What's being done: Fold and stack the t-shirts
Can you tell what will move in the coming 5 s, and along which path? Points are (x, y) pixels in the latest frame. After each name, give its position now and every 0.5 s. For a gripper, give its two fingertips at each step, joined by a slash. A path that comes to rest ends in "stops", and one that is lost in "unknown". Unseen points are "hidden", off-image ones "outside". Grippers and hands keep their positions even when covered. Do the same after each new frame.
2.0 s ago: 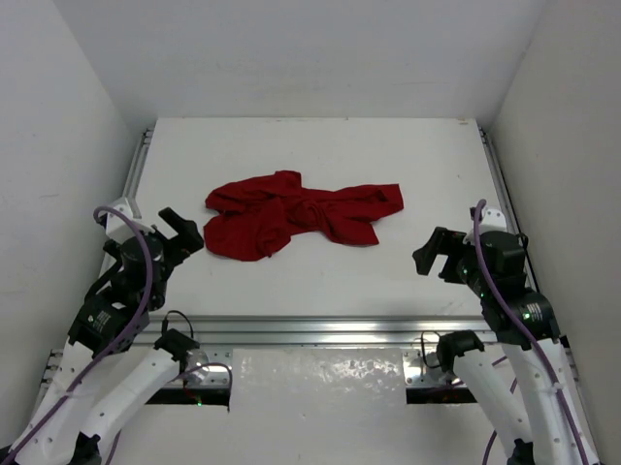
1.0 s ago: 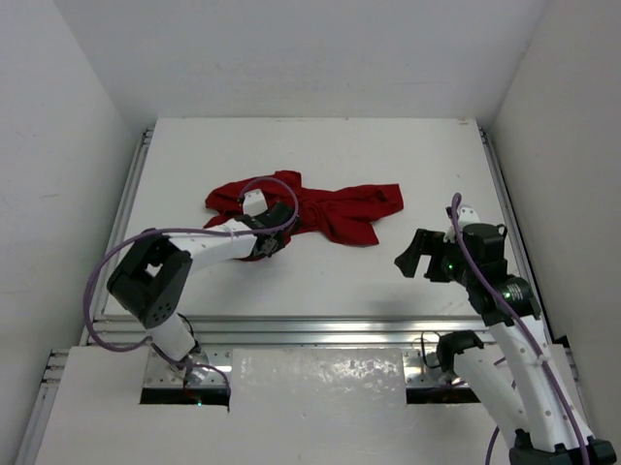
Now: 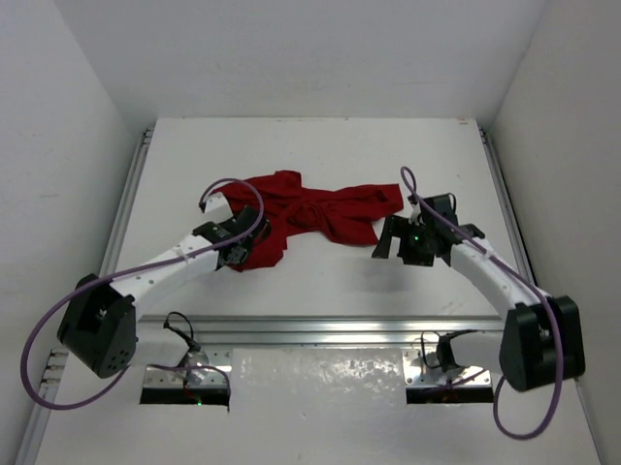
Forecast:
red t-shirt: (290, 215) (290, 215) (290, 215) (290, 215) (290, 215) (290, 215) (290, 215) (288, 210) (278, 197) (289, 262) (303, 198)
robot's left gripper: (221, 255)/(234, 249) (254, 271)/(258, 270) (239, 274)/(254, 270) (242, 257)/(252, 254) (241, 267)/(249, 265) (249, 269)/(249, 269) (234, 263)/(234, 263) (232, 216)/(232, 216) (38, 113)/(38, 113) (159, 105)/(159, 105) (176, 67)/(176, 67)
robot's right gripper: (374, 255)/(402, 261) (371, 244)/(400, 249) (372, 243)/(400, 248) (370, 243)/(398, 248) (367, 246)/(395, 250) (370, 246)/(398, 249) (368, 237)/(377, 238) (381, 214)/(381, 214) (523, 144)/(523, 144) (465, 157)/(465, 157) (464, 116)/(464, 116)

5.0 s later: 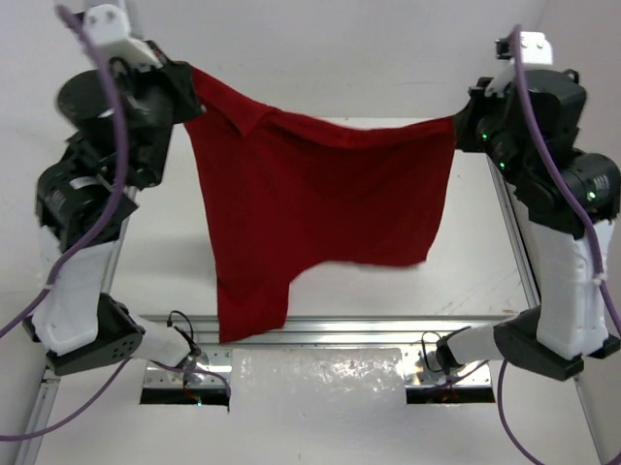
red t-shirt: (304, 199) (274, 186) (291, 227) (312, 236) (316, 220) (317, 217) (318, 217) (309, 197) (299, 165) (295, 232) (323, 268)
robot's left gripper: (181, 67)/(181, 67) (97, 84)/(97, 84) (85, 93)/(85, 93) (223, 63)/(223, 63) (244, 106)/(244, 106) (250, 103)/(250, 103) (251, 106)/(251, 106) (252, 101)/(252, 101) (131, 53)/(131, 53) (99, 80)/(99, 80) (258, 121)/(258, 121)
robot's right gripper: (460, 115)/(460, 115) (529, 140)/(529, 140) (553, 151)/(553, 151) (459, 117)/(459, 117) (412, 140)/(412, 140) (410, 133)/(410, 133) (416, 143)/(416, 143) (404, 149)/(404, 149) (502, 104)/(502, 104) (521, 137)/(521, 137) (443, 156)/(443, 156)

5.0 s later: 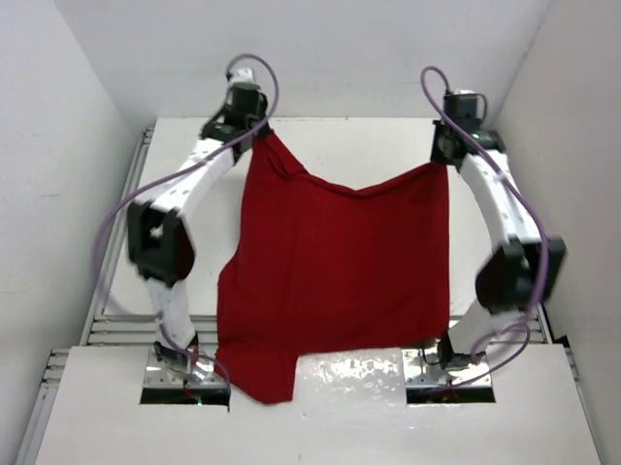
red t-shirt: (330, 267) (326, 239) (329, 230) (331, 233) (333, 237) stops
robot's left gripper: (260, 125)/(260, 125) (268, 133)/(268, 133) (272, 105)/(272, 105) (261, 136)/(261, 136) (250, 164)/(250, 164) (246, 180)/(246, 180) (246, 196)/(246, 196) (221, 189)/(249, 173) (239, 172)/(256, 164) (248, 167)/(260, 161) (247, 177)/(247, 177)
robot's right gripper: (440, 156)/(440, 156) (431, 155)/(431, 155) (430, 139)/(430, 139) (434, 171)/(434, 171) (448, 185)/(448, 185) (447, 191)/(447, 191) (446, 194)/(446, 194) (433, 182)/(460, 193) (425, 174)/(451, 183) stops

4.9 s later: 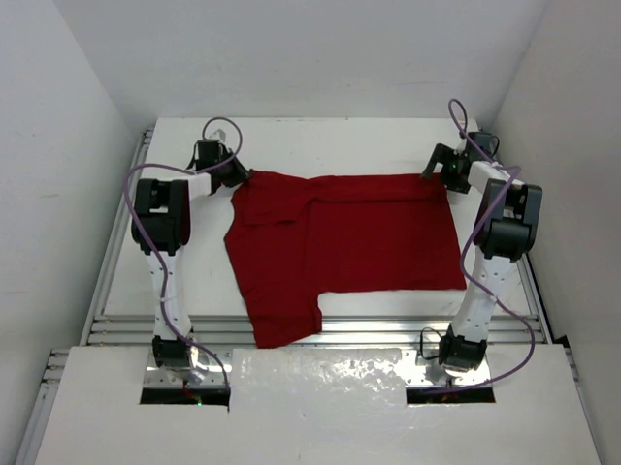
robot's left gripper: (250, 176)/(250, 176) (239, 177)/(239, 177) (236, 176)/(236, 176) (232, 175)/(232, 175) (206, 172)/(229, 155) (252, 200)/(281, 191) (279, 214)/(292, 217) (284, 209)/(291, 210) (284, 211)/(284, 211) (287, 204)/(287, 204) (270, 211)/(289, 212)
robot's right gripper: (423, 176)/(447, 186) (428, 167)/(443, 174) (436, 175)/(436, 175) (439, 176)/(441, 177) (429, 169)/(452, 183) (421, 180)/(443, 197) (412, 206)/(435, 223) (409, 207)/(431, 222) (409, 206)/(431, 222) (407, 210)/(430, 224) (405, 211)/(428, 224)

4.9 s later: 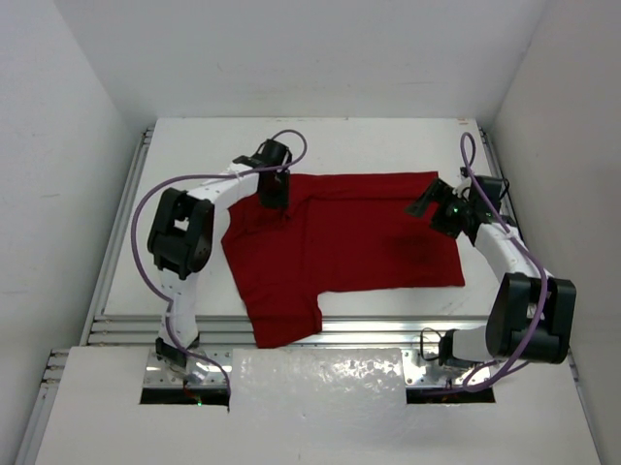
robot's left gripper: (278, 208)/(285, 208) (291, 200)/(311, 204) (292, 217)/(300, 219) (293, 211)/(299, 213) (294, 214)/(294, 214) (299, 214)/(299, 214) (296, 216)/(296, 216) (293, 212)/(296, 212) (295, 216)/(295, 216) (296, 218)/(298, 219) (292, 217)/(292, 217)

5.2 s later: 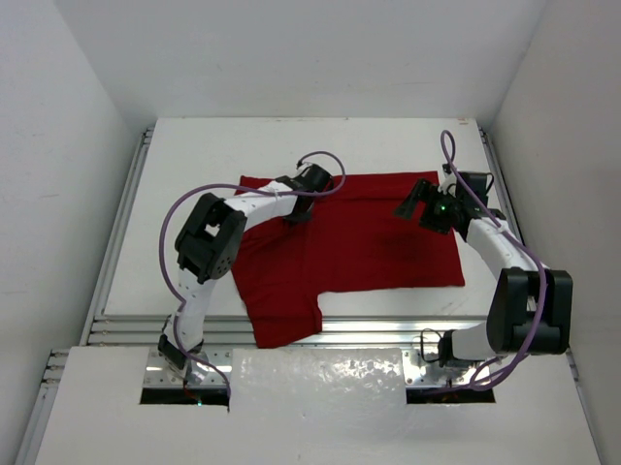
red t-shirt: (332, 241) (332, 241) (332, 241) (332, 241) (332, 241) (327, 238) (321, 233) stops
robot's left gripper: (292, 216)/(292, 216) (298, 214)/(298, 214) (306, 223)/(306, 223) (293, 220)/(321, 225) (259, 173)/(271, 169) (259, 187)/(259, 187) (248, 172)/(250, 171) (209, 165)/(235, 146) (207, 303)/(236, 282) (233, 321)/(253, 314) (253, 296)/(258, 294)
robot's right gripper: (394, 213)/(418, 223) (394, 213)/(418, 223) (394, 214)/(418, 224) (393, 214)/(417, 224) (395, 173)/(421, 182) (398, 173)/(423, 181) (403, 170)/(426, 180) (396, 149)/(422, 159) (406, 218)/(437, 228) (399, 228)/(430, 236) (398, 225)/(428, 231)

